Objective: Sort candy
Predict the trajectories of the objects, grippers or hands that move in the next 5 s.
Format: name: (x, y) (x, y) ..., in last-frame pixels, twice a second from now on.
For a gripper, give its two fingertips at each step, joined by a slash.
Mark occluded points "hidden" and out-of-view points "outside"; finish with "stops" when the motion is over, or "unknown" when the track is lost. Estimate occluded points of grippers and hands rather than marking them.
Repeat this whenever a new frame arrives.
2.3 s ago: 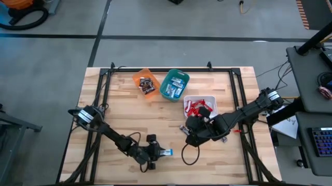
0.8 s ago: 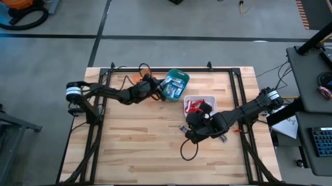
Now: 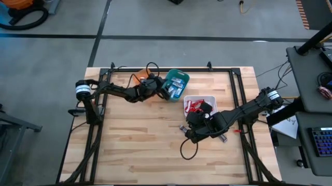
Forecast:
robot's left gripper: (168, 80)/(171, 84) (170, 84)/(173, 89) (168, 102)/(169, 108) (156, 113)/(156, 119) stops
robot's right gripper: (189, 119)/(191, 115) (192, 123)/(194, 119) (200, 133)/(202, 129) (210, 138)/(212, 134) (220, 134)/(222, 130) (220, 137)/(223, 134) (220, 136)/(223, 133) (222, 136)/(224, 135) (219, 138)/(225, 134) (218, 140)/(222, 136) (219, 139)/(220, 139)

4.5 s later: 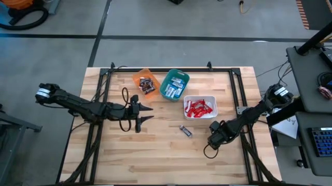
brown candy bar: hidden hidden (201, 144) (193, 145) (187, 146) (186, 147) (186, 147) (185, 146) (173, 128) (152, 88) (149, 86)
robot's left gripper: (153, 110)/(154, 116) (153, 112)/(154, 118) (158, 122)/(157, 128) (169, 132)/(168, 138) (181, 142)/(178, 147) (183, 141)/(180, 146) (186, 144)/(183, 148) (185, 146)/(184, 147) (173, 133)/(173, 133) (149, 91)/(149, 91) (140, 77)/(140, 77)
robot's right gripper: (218, 140)/(222, 136) (219, 139)/(220, 139) (204, 145)/(204, 145) (191, 146)/(191, 145) (187, 147)/(187, 147) (187, 148)/(187, 148) (187, 148)/(187, 148) (187, 149)/(187, 147) (190, 148)/(190, 144) stops

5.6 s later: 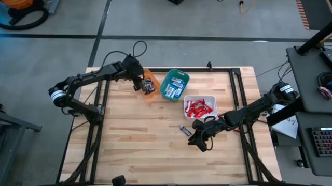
brown candy bar: (186, 131) (186, 131) (186, 131) (186, 131) (186, 131) (186, 131) (185, 132) (184, 135) (181, 138) (176, 140) (174, 139)
robot's left gripper: (140, 76)/(142, 79) (152, 91)/(153, 95) (153, 109)/(153, 113) (152, 117)/(152, 122) (153, 118)/(152, 122) (154, 118)/(153, 123) (154, 118)/(154, 122) (159, 120)/(159, 125) (163, 131)/(162, 136) (171, 134)/(169, 141) (171, 137)/(170, 141)
robot's right gripper: (188, 144)/(189, 141) (191, 140)/(192, 137) (193, 141)/(195, 137) (192, 146)/(193, 142) (189, 138)/(191, 135) (187, 138)/(190, 133) (186, 136)/(189, 131) (187, 134)/(188, 133) (184, 138)/(185, 137) (179, 142)/(179, 141) (177, 140)/(177, 139)

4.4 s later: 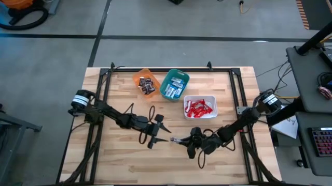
brown candy bar: (177, 141) (175, 139) (174, 139) (162, 118) (149, 91) (144, 79) stops
robot's left gripper: (171, 134)/(168, 141) (172, 136)/(169, 142) (170, 138)/(170, 139) (162, 125)/(162, 125) (140, 87)/(140, 87) (140, 80)/(140, 80) (141, 76)/(141, 77) (140, 75)/(142, 78) (144, 92)/(145, 95) (139, 108)/(139, 111) (134, 109)/(134, 109)
robot's right gripper: (180, 142)/(180, 141) (177, 140)/(177, 139) (176, 140)/(177, 138) (177, 140)/(178, 135) (178, 133)/(180, 128) (178, 133)/(180, 128) (178, 133)/(180, 128) (178, 133)/(180, 128) (178, 133)/(179, 127) (174, 124)/(174, 117) (185, 114)/(186, 108)

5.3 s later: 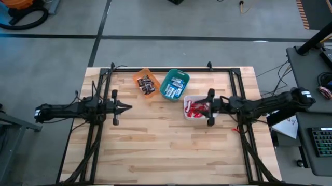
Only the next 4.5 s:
robot's right gripper: (193, 109)/(193, 103) (204, 108)/(204, 102) (210, 110)/(210, 103) (210, 111)/(210, 104) (208, 112)/(208, 107) (210, 117)/(209, 111) (211, 122)/(210, 116) stops

